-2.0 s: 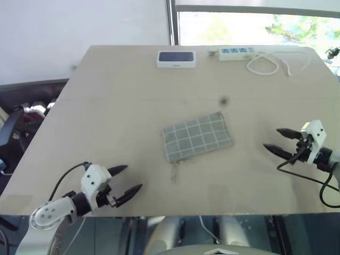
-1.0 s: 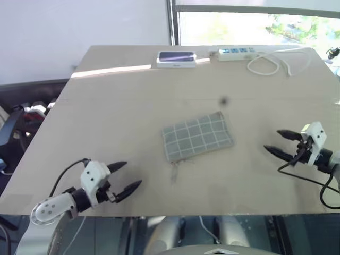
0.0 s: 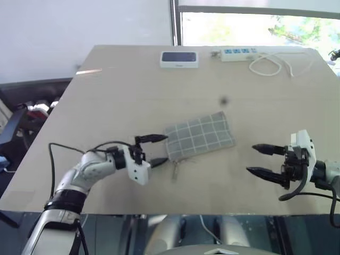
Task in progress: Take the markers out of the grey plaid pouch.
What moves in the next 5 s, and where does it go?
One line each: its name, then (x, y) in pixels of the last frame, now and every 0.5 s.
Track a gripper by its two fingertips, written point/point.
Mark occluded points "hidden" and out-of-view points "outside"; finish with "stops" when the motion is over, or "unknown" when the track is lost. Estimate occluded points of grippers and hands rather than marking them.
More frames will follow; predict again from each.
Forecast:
grey plaid pouch: (199, 137) (202, 135) (203, 130) (203, 127) (205, 126) (203, 128) (202, 126) (206, 127) (211, 132) (214, 134) (211, 131)
left gripper: (168, 137)/(168, 158) (184, 138)/(182, 155) (186, 136)/(184, 143) (187, 135)/(185, 138) (189, 134)/(186, 138) (187, 137)/(186, 140) (186, 139)/(184, 141) (189, 139)/(186, 142) (194, 138)/(191, 141) (195, 140)/(194, 144) (198, 141)/(197, 145)
right gripper: (252, 147)/(246, 168) (243, 145)/(237, 167) (220, 143)/(212, 162) (203, 145)/(195, 158) (194, 150)/(193, 153) (234, 134)/(234, 136) (255, 126)/(256, 130) (216, 137)/(215, 139) (209, 135)/(207, 139) (203, 136)/(202, 141) (205, 134)/(205, 141)

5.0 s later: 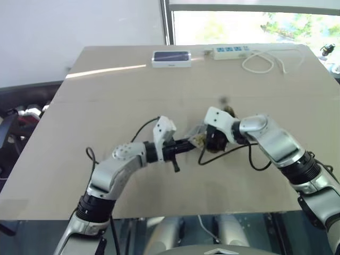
left gripper: (198, 141)/(197, 145) (201, 143)/(201, 147) (200, 144)/(200, 147) (197, 145)/(197, 148) (194, 144)/(194, 147) (190, 138)/(190, 141) (189, 135)/(190, 138) (192, 137)/(194, 139) (193, 137)/(194, 139) (191, 138)/(193, 140) (190, 139)/(191, 141)
right gripper: (205, 134)/(205, 141) (208, 137)/(208, 145) (205, 136)/(206, 144) (205, 137)/(205, 144) (206, 138)/(205, 143) (204, 135)/(204, 140) (204, 133)/(204, 138) (209, 130)/(210, 134) (207, 127)/(208, 132) (206, 123)/(208, 128) (209, 124)/(210, 129)

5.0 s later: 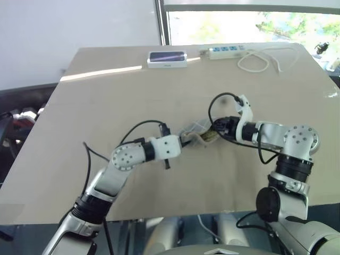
grey plaid pouch: (206, 131) (207, 134) (209, 132) (210, 130) (210, 130) (206, 126) (203, 122) (196, 116) (198, 118) (203, 121) (207, 126)
green highlighter marker: hidden hidden hidden hidden hidden hidden (226, 142) (249, 143) (270, 131) hidden (267, 131)
left gripper: (190, 139)/(191, 141) (188, 139)/(189, 141) (188, 140)/(189, 142) (189, 141)/(190, 143) (190, 141)/(191, 143) (189, 140)/(190, 142) (181, 134)/(182, 137) (177, 131)/(178, 134) (178, 133)/(180, 135) (181, 134)/(183, 137) (185, 135)/(186, 138)
right gripper: (209, 124)/(210, 129) (204, 130)/(205, 135) (202, 135)/(202, 140) (201, 140)/(202, 145) (202, 142)/(202, 146) (209, 138)/(208, 141) (231, 141)/(229, 150) (260, 144)/(256, 153) (268, 131)/(262, 142) (224, 123)/(218, 132) (204, 127)/(201, 134)

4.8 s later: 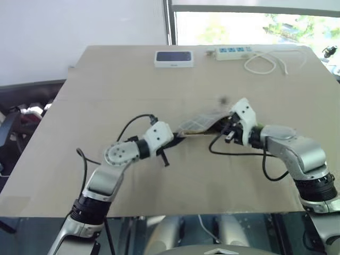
grey plaid pouch: (206, 122) (207, 131) (206, 129) (207, 129) (207, 130) (209, 130) (213, 132) (216, 135) (217, 139) (216, 141) (208, 130)
left gripper: (184, 134)/(185, 138) (186, 135)/(187, 139) (190, 136)/(191, 140) (190, 135)/(191, 139) (189, 134)/(189, 138) (193, 136)/(193, 139) (198, 139)/(198, 142) (202, 142)/(201, 144) (204, 145)/(203, 147) (203, 146)/(203, 148) (193, 137)/(193, 140)
right gripper: (208, 123)/(205, 130) (198, 133)/(196, 140) (197, 132)/(199, 140) (199, 132)/(201, 139) (202, 132)/(202, 139) (203, 132)/(203, 138) (205, 133)/(204, 139) (208, 137)/(207, 142) (208, 141)/(209, 145) (208, 143)/(210, 147) (210, 135)/(210, 139)

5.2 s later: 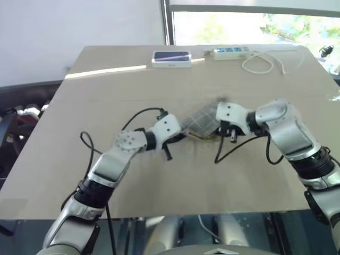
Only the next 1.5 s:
grey plaid pouch: (204, 122) (200, 117) (178, 101) (167, 112)
black marker with red cap: hidden (218, 141) (236, 145) (250, 134)
left gripper: (186, 131)/(187, 135) (178, 123)/(180, 126) (162, 115)/(164, 118) (151, 133)/(154, 137)
right gripper: (210, 130)/(210, 133) (215, 138)/(215, 143) (237, 143)/(237, 148) (258, 130)/(253, 139)

